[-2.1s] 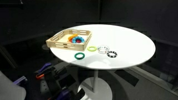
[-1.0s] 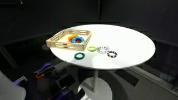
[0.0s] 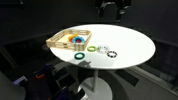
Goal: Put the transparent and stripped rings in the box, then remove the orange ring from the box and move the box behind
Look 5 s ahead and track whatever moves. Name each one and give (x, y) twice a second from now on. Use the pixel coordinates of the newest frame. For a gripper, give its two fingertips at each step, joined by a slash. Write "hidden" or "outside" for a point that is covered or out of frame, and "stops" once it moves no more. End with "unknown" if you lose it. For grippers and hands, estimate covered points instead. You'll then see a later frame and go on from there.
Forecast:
transparent ring: (103, 49) (103, 49) (103, 49) (103, 49) (103, 49) (103, 49) (103, 49) (104, 49) (105, 48) (102, 44) (97, 39)
gripper: (118, 21)/(102, 19) (116, 24)/(101, 22) (114, 28)/(101, 25) (111, 39)/(100, 34) (107, 43)/(97, 39) (106, 46)/(96, 42) (105, 47)/(98, 44) (104, 48)/(98, 45) (103, 47)/(100, 46) (100, 43)/(98, 41) (96, 36)/(94, 35)

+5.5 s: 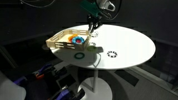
transparent ring: (93, 34) (88, 33) (84, 31) (81, 32) (81, 36) stops
gripper: (91, 33)/(89, 31) (86, 31)/(85, 28) (82, 30)/(80, 28) (78, 30)/(76, 28) (79, 32)/(73, 27) (85, 34)/(77, 28) (92, 36)/(83, 30) (101, 38)/(92, 32) (112, 42)/(101, 37) (118, 47)/(107, 42) (120, 53)/(109, 46)

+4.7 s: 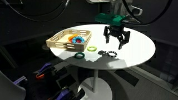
black and white striped ring: (112, 54) (112, 54) (112, 54) (114, 55) (113, 54) (113, 54) (112, 54) (111, 52) (106, 45) (101, 38) (96, 34)
gripper: (119, 49)/(108, 44) (120, 54)/(108, 48) (117, 57)/(108, 51) (115, 56)/(111, 53) (118, 56)/(108, 50) (118, 57)/(108, 50) (116, 58)/(108, 52) (114, 56)/(107, 51) (110, 48)/(103, 44) (103, 41)/(97, 38) (99, 36)/(93, 34)

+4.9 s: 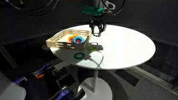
black and white striped ring: (96, 34) (92, 32) (87, 30) (85, 36) stops
gripper: (99, 37)/(93, 34) (95, 33)/(89, 31) (90, 32)/(84, 30) (90, 32)/(82, 30) (90, 33)/(81, 30) (90, 33)/(81, 30) (86, 32)/(77, 30) (83, 34)/(73, 31) (80, 35)/(71, 33) (76, 35)/(72, 34) (77, 36)/(72, 35)

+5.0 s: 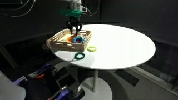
orange ring: (72, 38) (72, 38) (71, 37) (70, 37) (71, 35) (74, 32) (80, 30) (88, 31) (92, 36) (90, 43) (87, 46)
gripper: (77, 36)/(72, 35) (76, 36)/(72, 35) (75, 36)/(73, 36) (74, 36)/(73, 36) (73, 34)/(72, 34) (77, 31)/(76, 31) (83, 29)/(82, 28) (91, 29)/(90, 29) (97, 35)/(96, 34) (93, 43)/(92, 42) (91, 46)/(90, 45)

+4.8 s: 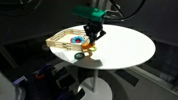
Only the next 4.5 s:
orange ring: (88, 46) (86, 46) (83, 44) (80, 43) (79, 42) (80, 45) (81, 48) (82, 50) stops
blue dotted ring: (78, 40) (77, 40) (75, 40) (73, 39) stops
gripper: (92, 45)/(91, 44) (90, 45)/(89, 44) (87, 42)/(86, 42) (84, 41)/(83, 41) (82, 41)/(81, 41) (83, 43)/(82, 43) (85, 46)/(80, 43) (85, 42)/(74, 36) (87, 34)/(75, 29) (91, 20)/(79, 18)

